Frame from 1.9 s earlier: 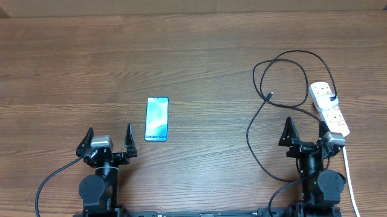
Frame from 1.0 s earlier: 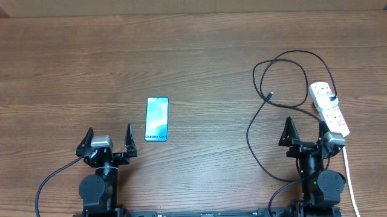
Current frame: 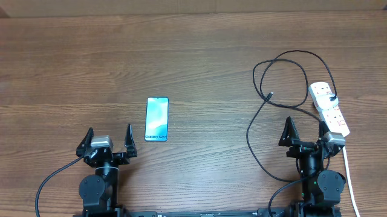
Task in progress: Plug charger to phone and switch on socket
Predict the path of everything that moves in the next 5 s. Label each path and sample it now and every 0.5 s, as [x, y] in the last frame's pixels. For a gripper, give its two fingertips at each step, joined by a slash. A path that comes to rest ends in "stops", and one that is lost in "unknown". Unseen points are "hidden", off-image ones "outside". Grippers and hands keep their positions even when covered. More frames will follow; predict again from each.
robot's left gripper: [93, 129]/[126, 127] [93, 129]/[126, 127] [93, 129]/[126, 127] [93, 129]/[126, 127] [92, 130]/[126, 126] [90, 130]/[124, 126] [98, 128]/[131, 127] [97, 119]/[132, 122] [104, 99]/[138, 103] [133, 104]/[164, 111] [145, 113]/[173, 118]

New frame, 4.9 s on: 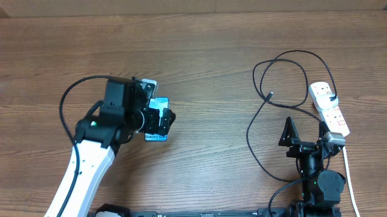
robot's left gripper: [143, 110]/[171, 117] [139, 118]/[167, 117] [141, 122]/[168, 119] [144, 121]/[171, 120] [145, 124]/[172, 122] [145, 123]/[172, 121] [144, 121]/[170, 119] [144, 121]/[170, 119] [140, 129]/[167, 126] [144, 116]/[171, 114] [145, 121]/[171, 120]

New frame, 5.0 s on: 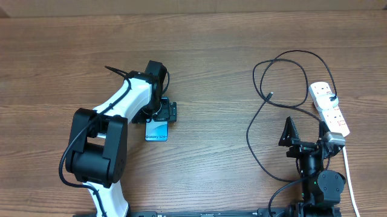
smartphone with blue screen: [157, 119] [157, 119] [157, 119] [157, 119] [158, 119] [158, 119] [158, 119] [158, 120] [160, 120] [170, 118] [186, 117]
robot's left gripper: [145, 121]/[171, 120] [145, 119]/[171, 118] [145, 118]/[171, 117] [146, 118]/[170, 117] [148, 118]/[169, 117] [146, 119]/[169, 118] [148, 119]/[167, 119] [149, 120]/[166, 119] [150, 118]/[168, 117] [162, 120]/[179, 117] [181, 121]/[196, 113]

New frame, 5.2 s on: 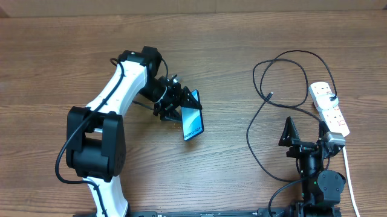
smartphone with blue screen: [192, 116] [190, 107] [190, 106] [189, 106] [187, 104] [186, 104] [186, 105] [186, 107] stops
robot's left gripper: [185, 118]/[197, 109] [185, 111]/[194, 98] [185, 110]/[194, 98] [183, 110]/[193, 98] [180, 107]/[191, 97] [180, 107]/[191, 97] [179, 108]/[191, 98] [179, 111]/[190, 101] [179, 113]/[190, 102] [180, 115]/[191, 103] [181, 114]/[192, 100]
robot's right gripper: [290, 119]/[320, 123] [290, 119]/[320, 123] [290, 119]/[320, 123] [290, 119]/[320, 123] [290, 119]/[320, 123] [265, 129]/[278, 126] [254, 141]/[263, 134] [259, 143]/[273, 152] [267, 155]/[284, 175] [260, 134]/[274, 150] [233, 120]/[251, 119]

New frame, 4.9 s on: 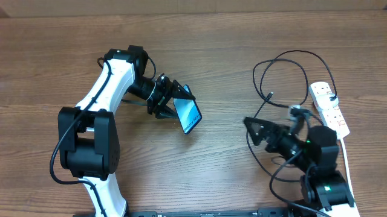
smartphone with blue screen: [186, 109] [185, 106] [185, 104] [190, 102] [197, 102] [197, 103] [197, 104] [195, 105] [192, 107] [193, 111] [180, 113]
robot's left gripper: [181, 114]/[191, 101] [181, 110]/[191, 96] [179, 108]/[189, 94] [184, 107]/[194, 93] [191, 107]/[202, 94] [191, 108]/[202, 95] [190, 108]/[201, 95] [188, 110]/[204, 91] [179, 110]/[198, 90] [132, 104]/[149, 85] [120, 117]/[142, 106]
robot's right gripper: [243, 119]/[260, 121] [199, 124]/[220, 120] [193, 111]/[211, 109] [187, 108]/[201, 107] [191, 107]/[200, 108] [195, 106]/[201, 107] [199, 107]/[201, 108] [201, 108]/[201, 109] [200, 111]/[200, 111] [201, 114]/[201, 114] [193, 105]/[193, 105]

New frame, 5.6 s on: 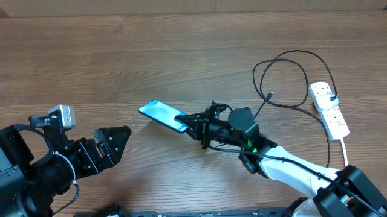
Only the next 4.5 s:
smartphone with blue screen: [164, 116] [159, 123] [163, 124] [167, 114] [167, 111] [166, 111] [167, 108] [170, 101] [171, 96] [166, 96]
robot's left gripper: [97, 141]/[126, 131] [111, 134]/[127, 115] [127, 144]/[131, 119] [136, 132]/[139, 108] [148, 124]/[155, 102] [156, 109]/[161, 95] [161, 107]/[164, 96] [168, 96]/[168, 94] [170, 89]/[170, 89] [161, 91]/[161, 90]
robot's right gripper: [177, 120]/[177, 120] [171, 128]/[171, 128] [174, 123]/[174, 123] [177, 116]/[177, 116] [175, 114]/[175, 114] [175, 115]/[175, 115] [178, 114]/[178, 114] [178, 106]/[178, 106] [179, 101]/[178, 106] [183, 107]/[187, 132]

